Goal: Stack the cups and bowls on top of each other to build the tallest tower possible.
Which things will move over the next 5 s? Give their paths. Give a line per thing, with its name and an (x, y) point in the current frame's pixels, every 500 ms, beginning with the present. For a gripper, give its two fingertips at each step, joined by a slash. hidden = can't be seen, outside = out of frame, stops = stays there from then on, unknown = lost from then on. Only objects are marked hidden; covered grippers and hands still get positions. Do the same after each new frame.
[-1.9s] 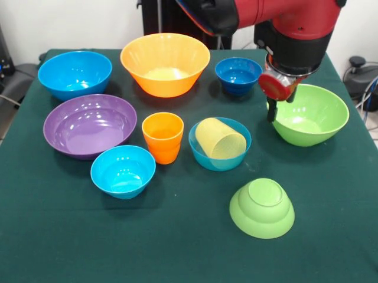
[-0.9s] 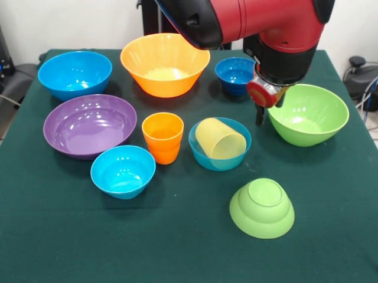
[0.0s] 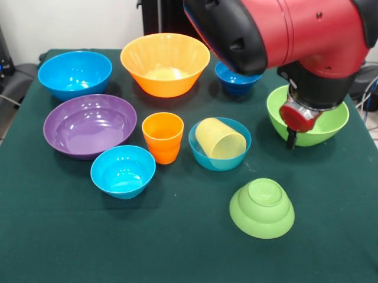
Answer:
gripper: (310, 129)/(296, 143) (300, 139)/(285, 153) (295, 141)/(280, 155) (294, 141)/(279, 155) (288, 147)/(271, 161) (285, 150)/(267, 163) (278, 136)/(261, 150) (264, 107)/(247, 120) (252, 98)/(233, 110) (245, 111)/(228, 123) (249, 113)/(232, 126)

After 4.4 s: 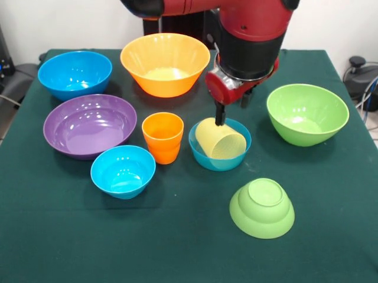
gripper: (245, 107)/(227, 120) (248, 114)/(232, 127) (250, 110)/(234, 122) (252, 112)/(236, 125) (257, 123)/(243, 136) (259, 125)/(245, 138) (259, 126)/(245, 138) (260, 128)/(247, 141) (256, 132)/(252, 137) (254, 134)/(253, 135) (255, 133)/(254, 134)

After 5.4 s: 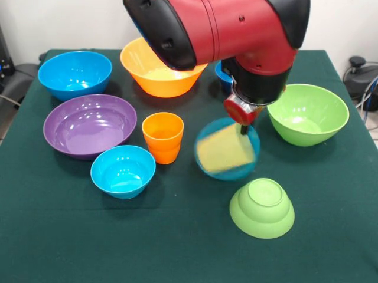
translucent teal bowl: (227, 149) (233, 149) (230, 136) (226, 120) (234, 107) (251, 99) (270, 94) (291, 90) (306, 86) (314, 86) (309, 92)
pale yellow cup: (226, 149) (233, 149) (231, 136) (226, 120) (235, 106) (252, 98) (271, 92) (292, 88) (307, 85) (315, 84) (309, 91)
gripper: (250, 130)/(250, 130) (249, 124)/(249, 124) (248, 112)/(248, 112) (246, 98)/(246, 98) (255, 85)/(255, 85) (264, 76)/(264, 76) (283, 71)/(283, 71) (301, 67)/(301, 67) (316, 64)/(316, 64) (323, 63)/(323, 63) (317, 71)/(317, 71)

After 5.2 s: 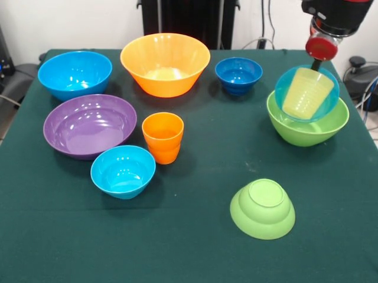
translucent teal bowl: (307, 94) (289, 82) (266, 65) (253, 55) (254, 52) (255, 49) (253, 47) (248, 49) (239, 51) (241, 50) (249, 45)
pale yellow cup: (308, 93) (290, 80) (266, 62) (253, 51) (255, 48) (256, 44) (254, 41) (249, 42) (240, 46) (241, 46) (251, 40)
gripper: (315, 72)/(315, 72) (297, 59)/(297, 59) (275, 42)/(275, 42) (266, 34)/(266, 34) (267, 33)/(267, 33) (265, 29)/(265, 29) (264, 28)/(264, 28) (261, 31)/(261, 31) (249, 35)/(249, 35) (253, 33)/(253, 33) (262, 27)/(262, 27)

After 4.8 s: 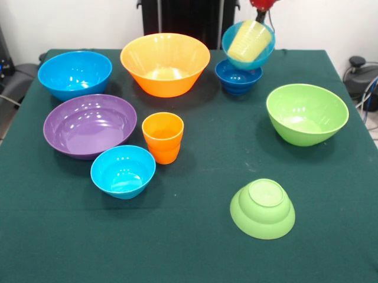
translucent teal bowl: (248, 45) (253, 44) (258, 46) (258, 47) (257, 48) (252, 49) (247, 50) (244, 52) (246, 53) (253, 55) (254, 55)
pale yellow cup: (249, 41) (254, 38) (259, 40) (258, 40) (257, 43) (252, 43) (247, 44) (242, 45) (244, 46) (252, 50) (252, 50)
small dark blue bowl: (239, 75) (239, 75) (239, 75) (243, 72) (247, 68) (245, 66) (243, 65) (237, 62) (239, 63) (243, 64) (245, 65)
gripper: (259, 28)/(259, 28) (264, 28)/(264, 28) (269, 30)/(269, 30) (271, 32)/(271, 32) (268, 33)/(268, 33) (264, 33)/(264, 33) (261, 35)/(259, 36) (265, 33)/(255, 38) (267, 33)/(256, 38) (277, 17)/(264, 22) (285, 5)/(272, 9)

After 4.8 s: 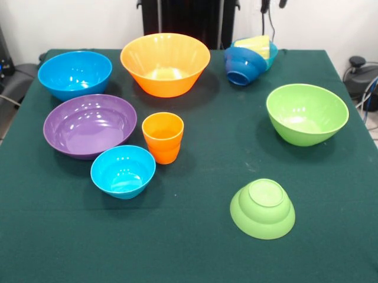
gripper: (282, 8)/(269, 12) (285, 10)/(272, 14) (274, 27)/(260, 32) (266, 42)/(252, 47) (263, 47)/(249, 53) (263, 47)/(249, 53) (270, 27)/(255, 33) (268, 22)/(253, 28) (244, 35)/(228, 40) (241, 39)/(226, 44) (244, 39)/(228, 45)

